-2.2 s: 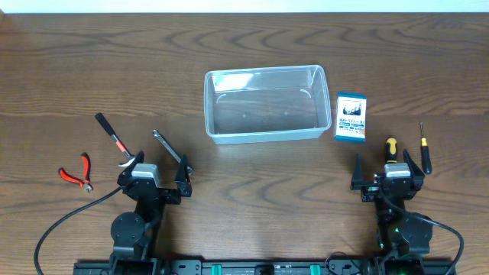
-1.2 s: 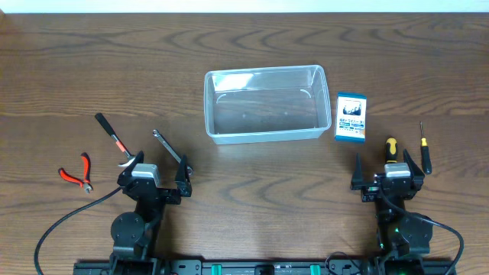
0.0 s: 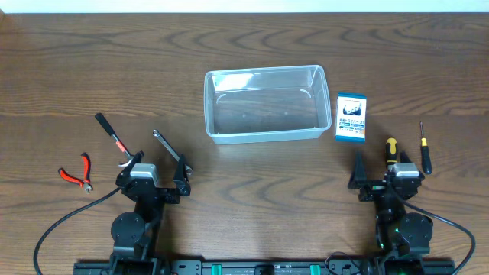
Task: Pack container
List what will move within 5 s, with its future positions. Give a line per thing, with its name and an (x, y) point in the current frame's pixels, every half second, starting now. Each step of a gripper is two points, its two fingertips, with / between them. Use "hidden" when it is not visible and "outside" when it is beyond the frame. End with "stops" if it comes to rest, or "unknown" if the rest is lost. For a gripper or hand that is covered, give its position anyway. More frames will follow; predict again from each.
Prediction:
robot's left gripper: (141, 154)/(180, 156) (124, 145)/(169, 144) (134, 146)/(176, 145) stops
robot's right gripper: (359, 153)/(400, 153) (360, 133)/(405, 129) (374, 90)/(381, 89) (353, 100)/(353, 100) (331, 111)/(331, 111) (325, 113)/(325, 113) (337, 108)/(340, 108) (369, 94)/(414, 98) (356, 97)/(395, 108) (342, 102)/(377, 110) (336, 110)/(370, 117)

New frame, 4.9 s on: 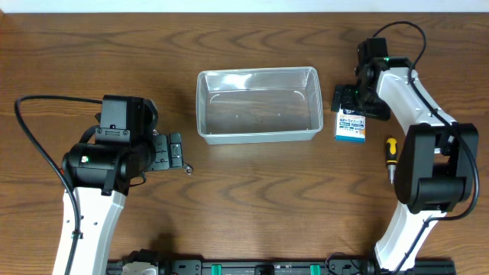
blue and white box: (351, 117) (351, 117) (351, 117) (352, 108) (340, 77) (268, 91) (262, 112) (264, 118) stops
robot's left gripper: (134, 149)/(176, 147) (134, 149)/(176, 147) (134, 149)/(176, 147) (134, 149)/(176, 147) (134, 149)/(176, 147) (134, 149)/(176, 148) (134, 150)/(176, 148) (134, 152)/(176, 150) (133, 154)/(175, 149) (136, 149)/(173, 131) (145, 151)/(177, 134)
robot's right gripper: (337, 109)/(371, 116) (333, 117)/(367, 124) (336, 118)/(362, 123) (338, 118)/(361, 123) (340, 58)/(367, 56) (266, 104)/(274, 80) (266, 124)/(270, 103) (264, 132)/(272, 103) (293, 63)/(326, 32) (428, 46)/outside (408, 48)/(464, 46)

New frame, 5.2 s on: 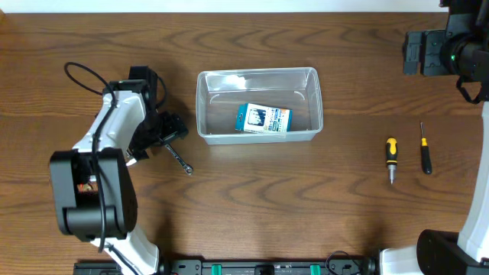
silver wrench: (173, 152) (173, 152) (173, 152) (172, 153) (171, 152) hidden hidden hidden hidden (245, 124) (245, 124)
robot's left gripper: (149, 153)/(181, 138) (156, 155)/(186, 140) (161, 154)/(181, 145) (169, 153)/(175, 150) (172, 152)/(173, 151) (165, 93)/(165, 93) (240, 81)/(240, 82) (245, 108)/(246, 111) (239, 99)/(246, 116) (107, 85)/(151, 91) (64, 138)/(102, 115)

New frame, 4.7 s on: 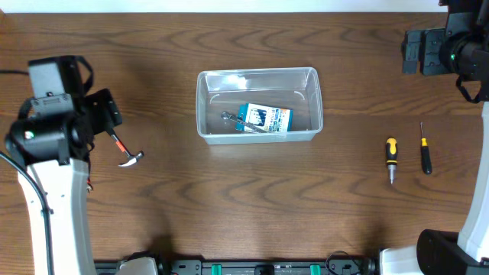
small black-handled hammer: (118, 141) (118, 141) (118, 141) (118, 141) (119, 140) (120, 139) (122, 138) (122, 138) (178, 124) (247, 105) (268, 107)
robot's left gripper: (61, 120)/(105, 107) (84, 146)/(117, 124) (107, 151)/(134, 130) (114, 152)/(141, 132) (121, 151)/(139, 137) (125, 150)/(137, 140) (129, 147)/(133, 144) (130, 146)/(131, 146) (137, 99)/(138, 99) (246, 88)/(247, 89) (252, 116)/(253, 117)
robot's right gripper: (406, 46)/(462, 43) (405, 52)/(460, 49) (404, 57)/(459, 53) (403, 61)/(457, 58) stops

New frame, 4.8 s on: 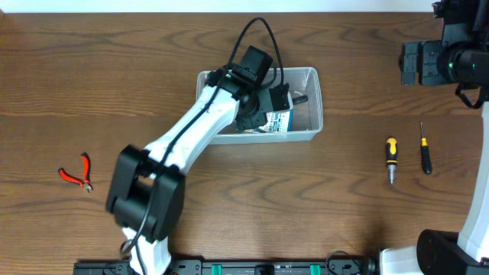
small black-handled hammer: (273, 105) (260, 111) (248, 108) stops
robot's left gripper: (256, 111)/(257, 111) (249, 106)/(253, 126) (188, 59)/(215, 93) (39, 143)/(83, 124) (55, 161)/(89, 140) (79, 172)/(110, 153) (82, 175)/(113, 156) (86, 168)/(103, 158) (91, 166)/(99, 162) (93, 165)/(98, 162) (86, 171)/(100, 163)

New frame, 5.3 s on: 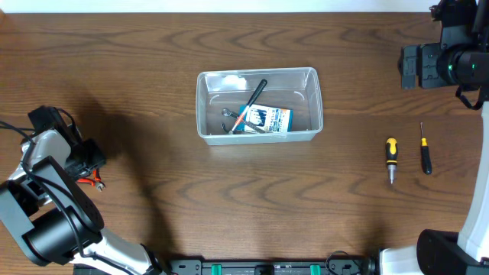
red-handled pliers: (87, 173) (91, 173) (99, 170) hidden hidden (222, 115) stops
robot's left gripper: (87, 170)/(98, 163) (92, 166)/(94, 165) (114, 142)/(114, 142) (205, 89)/(205, 90) (241, 107)/(241, 107) (234, 97)/(247, 127) (225, 93)/(247, 119) (113, 95)/(156, 97) (65, 122)/(113, 112) (76, 142)/(122, 132) (76, 142)/(122, 132)
robot's right gripper: (403, 64)/(457, 60) (403, 65)/(457, 59) (403, 65)/(457, 59) (403, 65)/(456, 59) (402, 66)/(456, 60) (402, 66)/(456, 61) (402, 66)/(456, 61) (401, 83)/(454, 80) (406, 134)/(461, 142) (384, 134)/(427, 136) (383, 148)/(422, 153)

